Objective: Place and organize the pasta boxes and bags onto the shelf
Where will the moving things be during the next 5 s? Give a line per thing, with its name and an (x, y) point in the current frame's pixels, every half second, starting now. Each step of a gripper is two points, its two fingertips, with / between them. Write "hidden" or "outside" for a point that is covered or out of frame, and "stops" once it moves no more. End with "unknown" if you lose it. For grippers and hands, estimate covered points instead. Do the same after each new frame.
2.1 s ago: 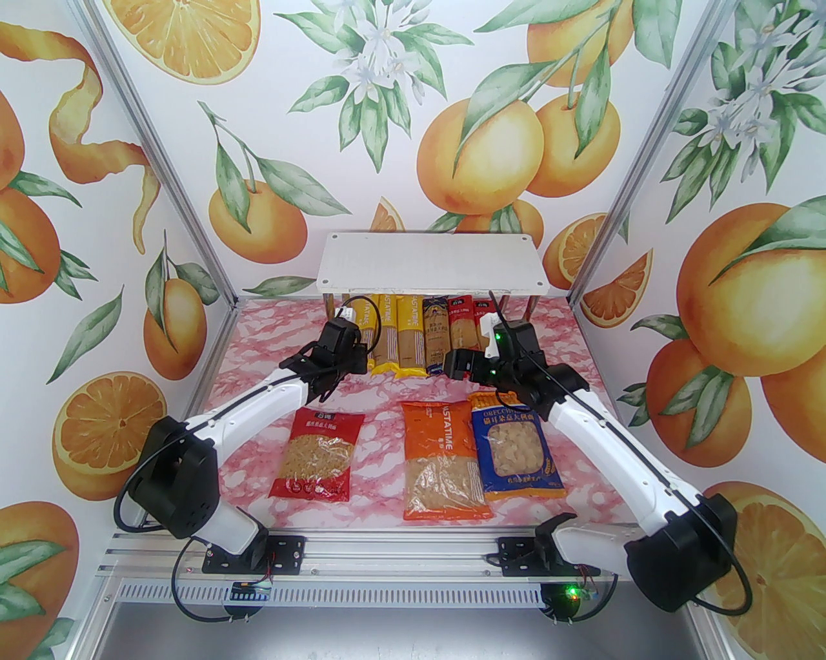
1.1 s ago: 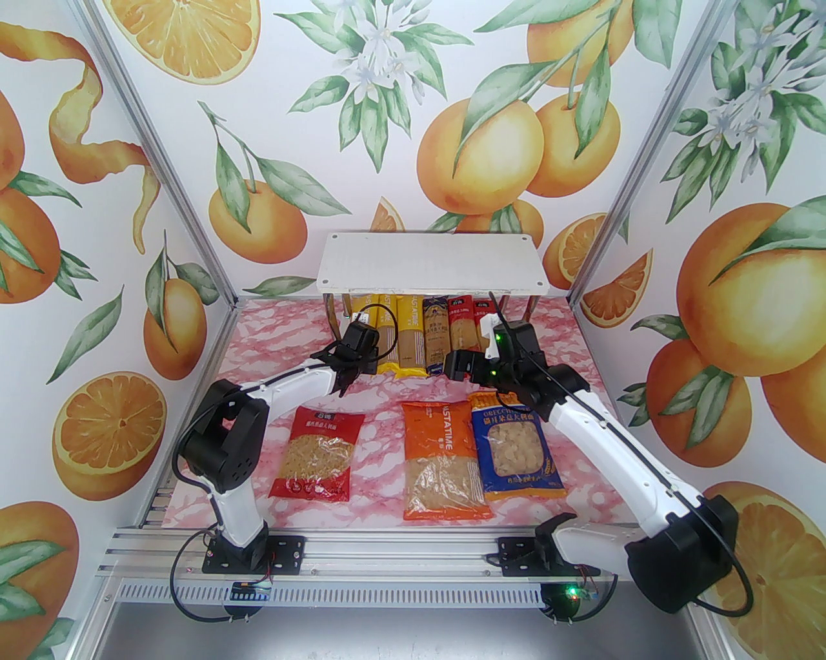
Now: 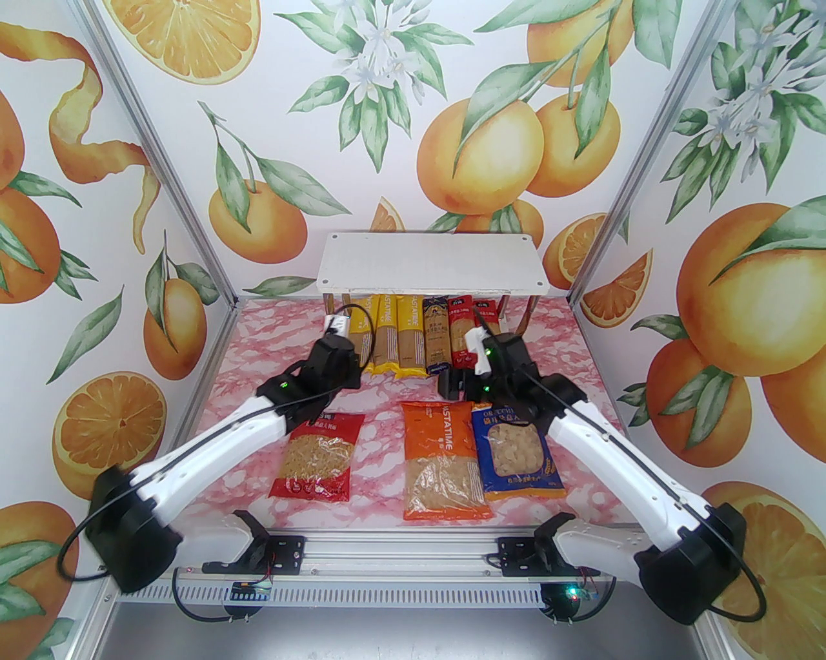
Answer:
red pasta bag: (318, 455) (318, 455) (317, 455) (316, 455) (315, 454) (332, 454) (370, 451) (374, 451) (374, 451) (375, 448) (375, 443)
left gripper: (350, 370)/(357, 376) (294, 400)/(302, 407) (290, 403)/(298, 410) (288, 405)/(296, 412) (288, 403)/(296, 411) (296, 401)/(303, 409) (307, 409)/(315, 416) (321, 432)/(326, 439) (310, 414)/(315, 422) stops
right gripper: (440, 391)/(441, 379) (369, 480)/(365, 465) (330, 491)/(326, 473) (327, 490)/(324, 473) (337, 481)/(335, 473) (361, 464)/(360, 456) (402, 456)/(401, 449) (360, 458)/(354, 440) (354, 474)/(345, 447) (361, 468)/(354, 448) (367, 460)/(362, 446)

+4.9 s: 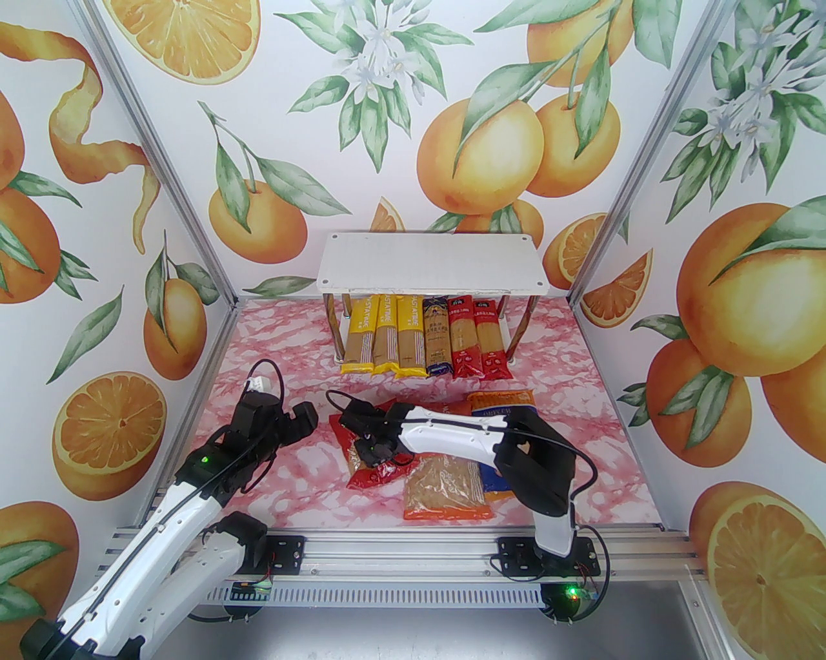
red pasta bag: (376, 445) (373, 437) (391, 397) (449, 313) (499, 258) (505, 248) (495, 255) stops
left gripper: (310, 414)/(315, 422) (310, 413)/(315, 421) (311, 408)/(316, 416) (315, 396)/(320, 404) (320, 387)/(325, 395) stops
right gripper: (366, 463)/(361, 449) (369, 449)/(365, 437) (393, 409)/(390, 399) (455, 331)/(452, 321) (497, 276)/(496, 266) (499, 262)/(498, 251) (488, 267)/(487, 253) (479, 273)/(478, 252) (501, 272)/(503, 252) (511, 280)/(516, 261) (512, 280)/(517, 262)

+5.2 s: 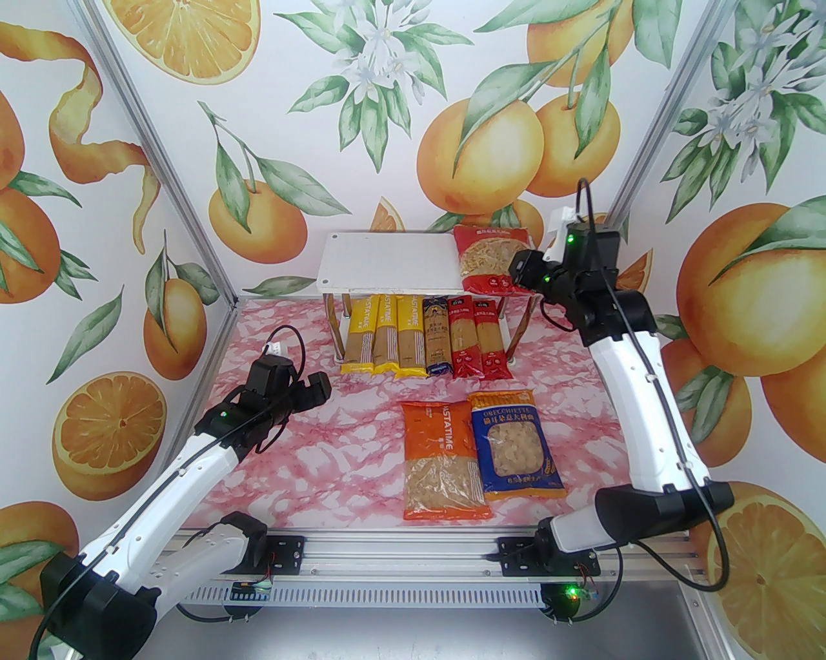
orange pasta bag: (443, 460) (443, 460) (443, 460) (443, 460) (443, 460) (443, 460) (443, 460) (443, 458) (422, 456) (372, 448) (360, 447)
left gripper: (324, 384)/(329, 392) (326, 383)/(331, 391) (329, 386)/(334, 394) (348, 401)/(352, 410) (372, 418)/(374, 429) (395, 436)/(396, 448) (418, 438)/(418, 450) (421, 438)/(421, 443) (399, 436)/(400, 441) (350, 428)/(351, 434) (340, 416)/(342, 428)
right gripper: (511, 276)/(516, 259) (499, 245)/(506, 226) (488, 251)/(494, 232) (491, 280)/(497, 261) (498, 312)/(503, 293) (505, 344)/(509, 325) (501, 411)/(502, 392) (497, 440)/(497, 421) (495, 436)/(495, 417) stops

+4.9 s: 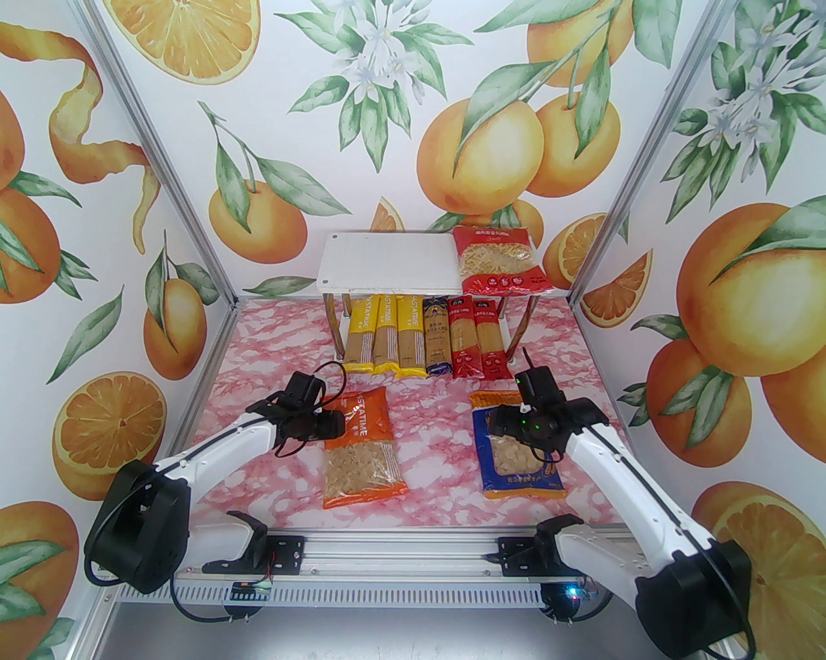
blue pasta bag: (515, 445) (515, 445) (512, 445) (478, 443) (443, 442) (441, 442) (439, 442) (439, 441) (439, 440) stops
left gripper: (341, 420)/(342, 433) (338, 396)/(339, 409) (327, 393)/(328, 406) (325, 393)/(326, 405) (323, 392)/(324, 405) (327, 399)/(329, 412) (332, 407)/(335, 420) stops
right gripper: (489, 432)/(490, 415) (492, 434)/(492, 418) (490, 437)/(490, 420) (456, 443)/(456, 426) (422, 450)/(421, 432) (419, 451)/(417, 428) (417, 453)/(413, 423) (419, 455)/(414, 423) (425, 458)/(419, 426) (435, 453)/(430, 437) (437, 448)/(433, 436)

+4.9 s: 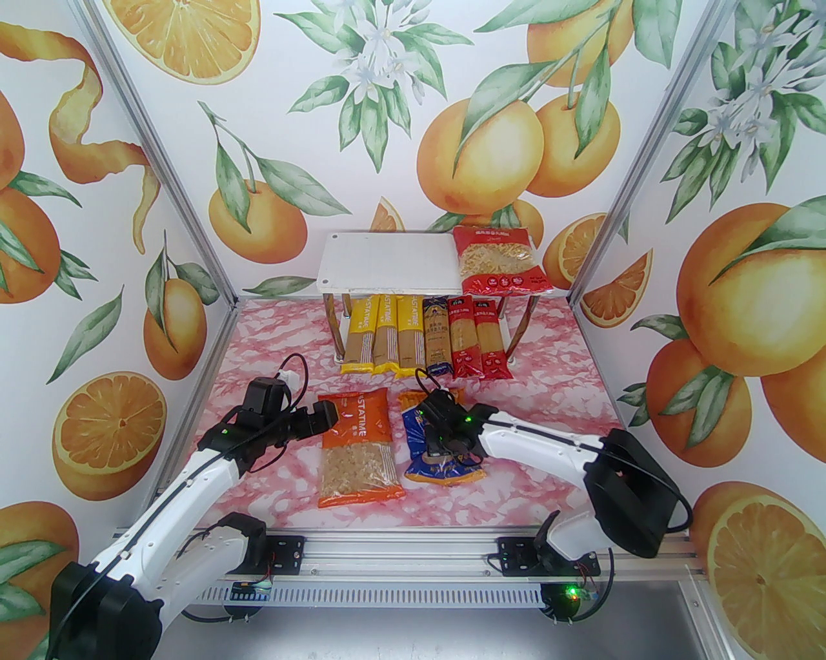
blue pasta bag: (440, 437) (444, 421) (440, 368) (432, 289) (427, 250) (423, 247) (421, 251) (421, 254) stops
right gripper: (435, 451)/(431, 440) (443, 433)/(439, 421) (440, 380)/(437, 368) (430, 303)/(428, 291) (422, 265)/(422, 253) (416, 262)/(416, 250) (413, 259)/(413, 245) (412, 253)/(413, 234) (412, 246)/(413, 223) (418, 250)/(422, 225) (417, 262)/(421, 241)

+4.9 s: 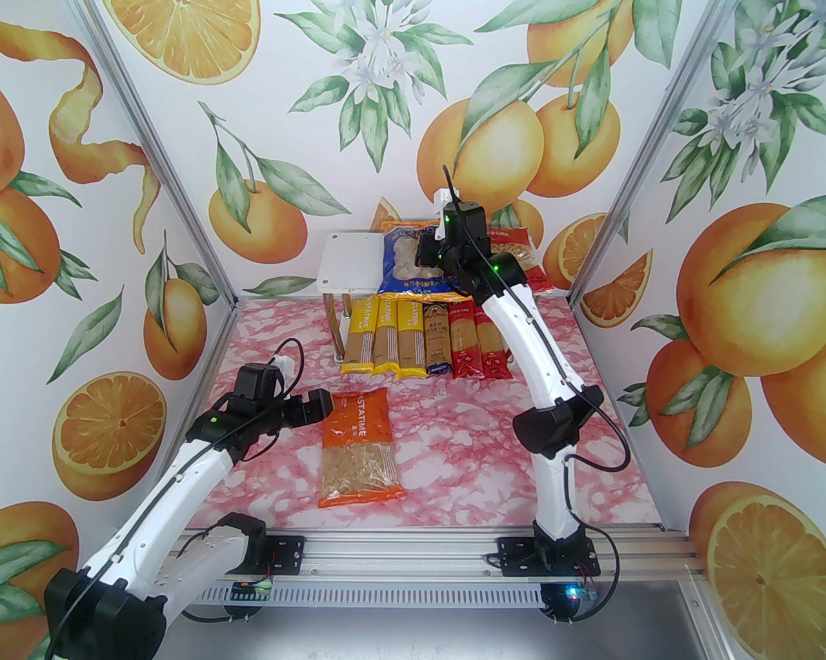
orange pasta bag: (357, 447) (357, 447) (357, 447) (357, 447) (357, 447) (357, 446) (357, 443) (356, 441) (354, 439) (342, 431) (317, 393)
left gripper: (329, 398)/(332, 411) (329, 400)/(332, 412) (329, 418)/(331, 433) (348, 439)/(347, 459) (369, 433)/(368, 463) (374, 424)/(373, 457) (371, 426)/(370, 455) (368, 428)/(368, 454) (363, 438)/(363, 450) (346, 434)/(346, 444) (317, 403)/(317, 413)
right gripper: (418, 263)/(422, 241) (412, 257)/(414, 238) (447, 242)/(451, 218) (472, 346)/(474, 325) (475, 439)/(473, 421) (471, 451)/(470, 434) (471, 450)/(470, 434) (471, 449)/(470, 433) (471, 447)/(470, 432) (470, 445)/(469, 430) (467, 440)/(466, 424)

